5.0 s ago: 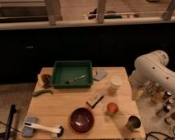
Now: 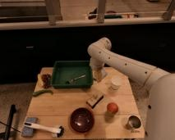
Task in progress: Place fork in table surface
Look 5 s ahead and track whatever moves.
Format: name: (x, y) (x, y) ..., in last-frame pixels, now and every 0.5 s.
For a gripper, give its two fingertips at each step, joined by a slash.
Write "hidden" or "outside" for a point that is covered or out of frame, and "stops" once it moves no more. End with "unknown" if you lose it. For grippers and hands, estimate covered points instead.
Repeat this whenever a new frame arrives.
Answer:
robot's right gripper: (98, 82)/(91, 68) (96, 83)/(89, 68) (94, 83)/(88, 69) (92, 83)/(86, 69) (90, 84)/(84, 70) (88, 84)/(82, 71) (87, 85)/(81, 71) (87, 83)/(80, 69) (86, 81)/(78, 68) (81, 81)/(73, 69) (79, 82)/(71, 70)

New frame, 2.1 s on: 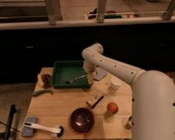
robot's right gripper: (90, 84)/(84, 70) (88, 84)/(82, 71) (87, 84)/(81, 71) (87, 82)/(80, 69) (85, 80)/(78, 68) (81, 81)/(72, 69) (79, 83)/(71, 71) (79, 85)/(72, 73) (78, 85)/(71, 74) (79, 85)/(71, 74) (78, 83)/(73, 77)

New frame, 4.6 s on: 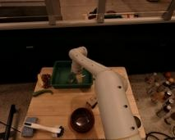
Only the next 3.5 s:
robot's right gripper: (79, 85)/(72, 74) (77, 83)/(74, 78) (75, 80)/(75, 80) (76, 80)/(75, 80) (76, 77)/(76, 76) (76, 77)/(76, 76) (77, 78)/(77, 77) (78, 80)/(77, 79)

